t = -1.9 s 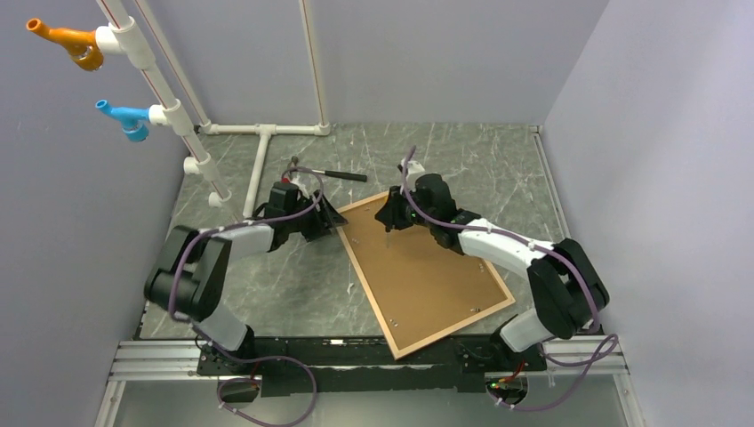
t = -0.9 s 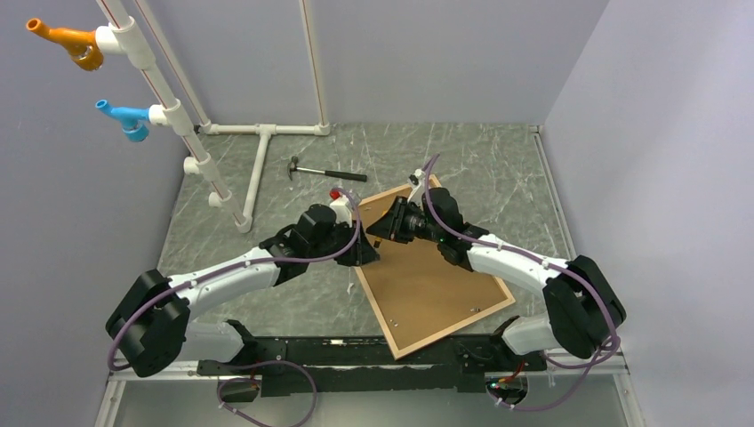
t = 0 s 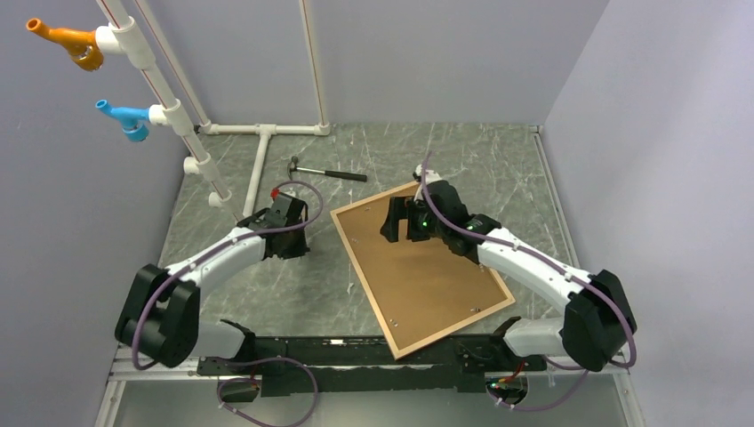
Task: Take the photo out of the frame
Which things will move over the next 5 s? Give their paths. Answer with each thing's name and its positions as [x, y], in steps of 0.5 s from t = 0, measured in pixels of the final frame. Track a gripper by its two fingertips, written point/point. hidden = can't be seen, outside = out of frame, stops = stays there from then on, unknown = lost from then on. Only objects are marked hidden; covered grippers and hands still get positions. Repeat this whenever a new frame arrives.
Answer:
robot's left gripper: [303, 253]/[303, 253] [291, 252]/[294, 251] [283, 258]/[303, 252] [295, 265]/[318, 258] [305, 274]/[328, 266] [309, 278]/[330, 267] [327, 269]/[341, 255] [350, 257]/[360, 245] [359, 247]/[362, 243] [365, 239]/[369, 234] [370, 235]/[373, 230]
robot's right gripper: [382, 230]/[411, 227] [370, 270]/[396, 260] [355, 288]/[368, 279] [362, 287]/[370, 282] [362, 285]/[371, 279] [366, 283]/[366, 282] [366, 279]/[367, 278] [366, 270]/[367, 270] [371, 270]/[372, 270] [364, 257]/[392, 240] [373, 267]/[395, 250]

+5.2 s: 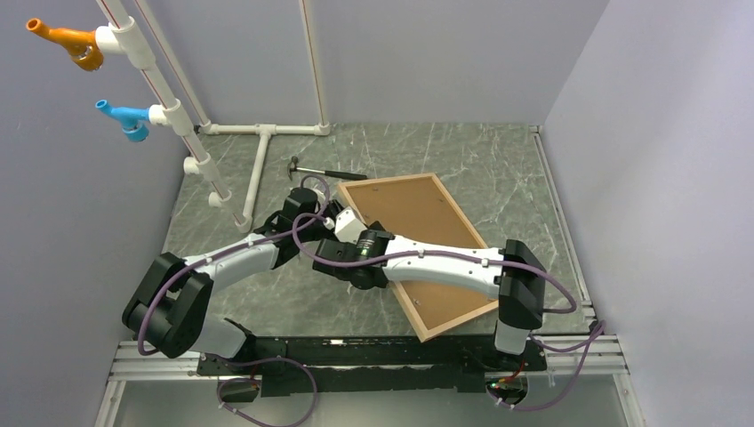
wooden picture frame: [425, 245] [427, 245] [429, 244] [435, 243] [441, 225] [448, 207] [455, 193] [456, 205] [425, 226] [424, 228] [419, 229]
photo of a hanging plant: hidden hidden hidden hidden hidden hidden [452, 196] [454, 206] [424, 226] [423, 228] [418, 229]
robot's left gripper: [371, 236]/[374, 231] [372, 237]/[375, 232] [374, 235]/[377, 230] [355, 232]/[363, 215] [334, 220]/[348, 206] [329, 231]/[344, 218] [336, 234]/[351, 222] [341, 238]/[356, 226] [333, 235]/[348, 224] stops
robot's right gripper: [375, 268]/[397, 251] [386, 262]/[401, 251] [392, 257]/[399, 252] [402, 251]/[409, 246] [413, 230]/[420, 225] [416, 183]/[424, 180] [455, 159]/[462, 160] [477, 170]/[483, 172] [459, 201]/[463, 204] [459, 205]/[463, 208] [456, 210]/[459, 213]

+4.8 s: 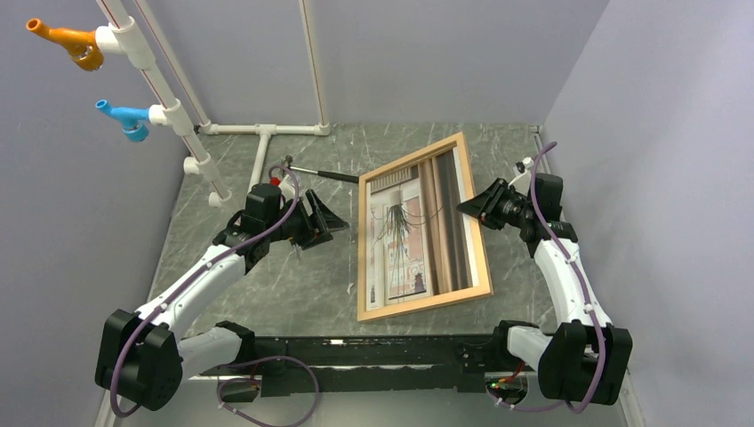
wooden picture frame: [423, 229] [413, 230] [409, 238] [409, 242] [409, 242] [409, 242] [409, 242] [409, 242] [401, 242] [376, 241] [364, 238]
photo of a hanging plant: [422, 229] [412, 230] [409, 238] [409, 242] [409, 242] [409, 242] [409, 242] [409, 242] [401, 242] [376, 241] [364, 238]
black-handled hammer: [322, 173] [311, 171] [307, 170] [307, 170] [307, 169] [307, 159] [305, 150] stops
robot's left gripper: [332, 236]/[347, 224] [332, 236]/[347, 224] [329, 237]/[344, 226] [320, 233]/[340, 224] [321, 194]/[342, 182] [322, 171]/[340, 152] [327, 143]/[339, 124] [330, 134]/[348, 118] [328, 210]/[347, 200] [308, 232]/[329, 229] [305, 243]/[327, 239]
robot's right gripper: [459, 207]/[462, 210] [451, 210]/[454, 214] [452, 222]/[464, 231] [443, 217]/[472, 224] [427, 217]/[457, 220] [434, 218]/[464, 223] [441, 219]/[470, 228] [456, 224]/[483, 236] [445, 225]/[468, 233] [410, 230]/[431, 233] [398, 224]/[421, 227]

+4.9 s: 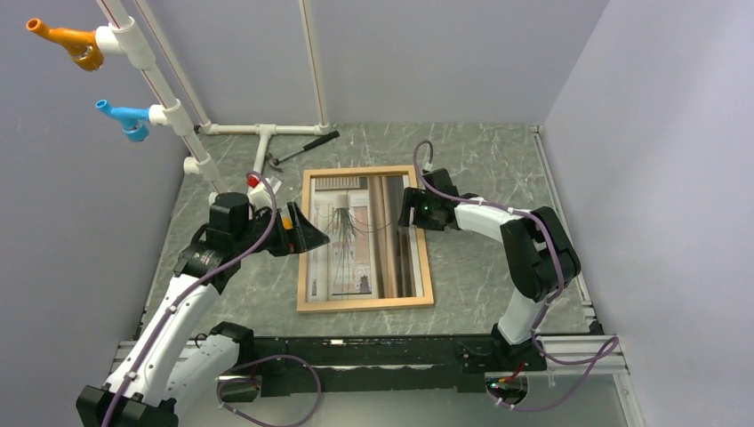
wooden picture frame: [364, 238] [364, 238] [364, 238] [364, 238] [363, 238] [361, 237] [360, 237] [360, 236] [383, 223] [413, 217] [433, 216]
robot's left gripper: [306, 241]/[328, 238] [306, 244]/[329, 239] [310, 244]/[331, 239] [310, 246]/[331, 240] [291, 249]/[318, 241] [284, 258]/[309, 250] [292, 260]/[310, 255] [298, 257]/[304, 256] [319, 232]/[325, 231] [344, 227]/[350, 226] [372, 225]/[379, 224]
robot's right gripper: [399, 224]/[421, 227] [412, 232]/[435, 234] [416, 239]/[430, 239] [418, 241]/[424, 241] [418, 240]/[424, 240] [415, 238]/[421, 238] [414, 239]/[420, 238] [414, 237]/[420, 237] [416, 221]/[446, 222] [473, 206]/[506, 216] [468, 201]/[503, 213]

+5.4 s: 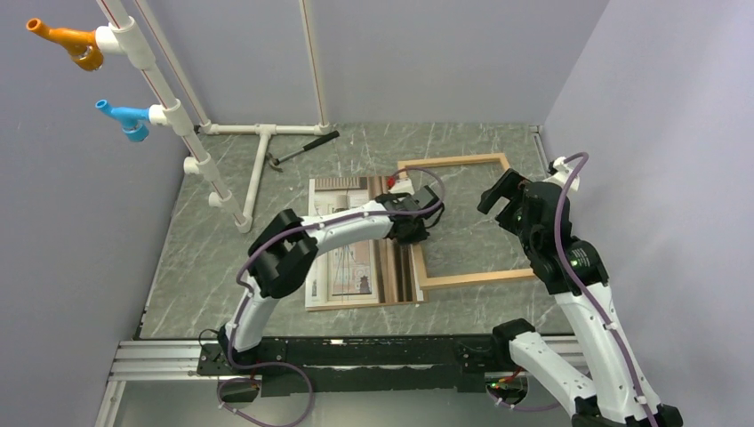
wooden picture frame: [469, 219] [486, 222] [495, 228] [502, 234] stops
robot's left gripper: [413, 239]/[419, 237] [436, 248]/[442, 246] [443, 247]/[457, 243] [427, 254]/[448, 251] [372, 255]/[397, 260] [306, 262]/[337, 261] [299, 292]/[328, 285] [307, 292]/[333, 283] [306, 290]/[332, 281] stops
robot's right gripper: [486, 194]/[519, 212] [490, 201]/[524, 219] [485, 210]/[519, 225] [473, 224]/[507, 236] [428, 254]/[455, 259] [404, 265]/[419, 267] [380, 274]/[394, 274] [378, 273]/[392, 274] [375, 273]/[389, 274] [362, 281]/[383, 272] [345, 304]/[366, 276]

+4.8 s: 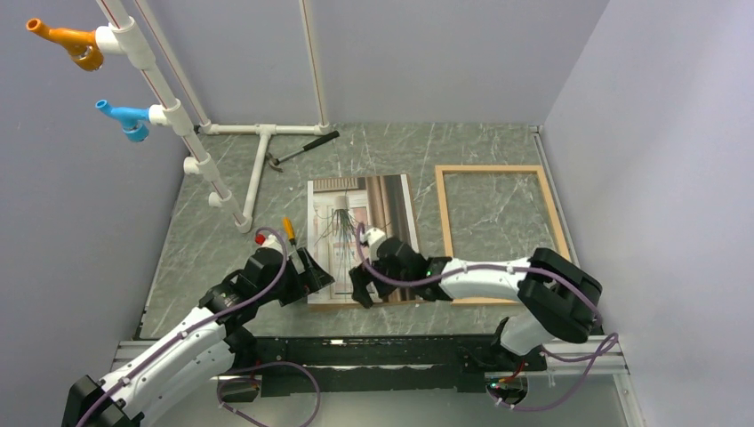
robot's left gripper: [308, 290]/[332, 278] [308, 288]/[332, 276] [307, 290]/[331, 277] [297, 291]/[323, 278] [296, 256]/[323, 245] [300, 245]/[327, 236] [299, 216]/[327, 209] [305, 216]/[332, 208] [307, 213]/[333, 204] [310, 205]/[335, 196] [302, 212]/[330, 203]
robot's right gripper: [353, 295]/[376, 276] [334, 309]/[352, 279] [331, 306]/[346, 280] [362, 266]/[384, 253] [390, 243]/[397, 242] [402, 250]/[407, 250] [401, 251]/[406, 250] [401, 249]/[405, 249] [398, 247]/[403, 247] [396, 246]/[401, 245] [399, 220]/[414, 221]

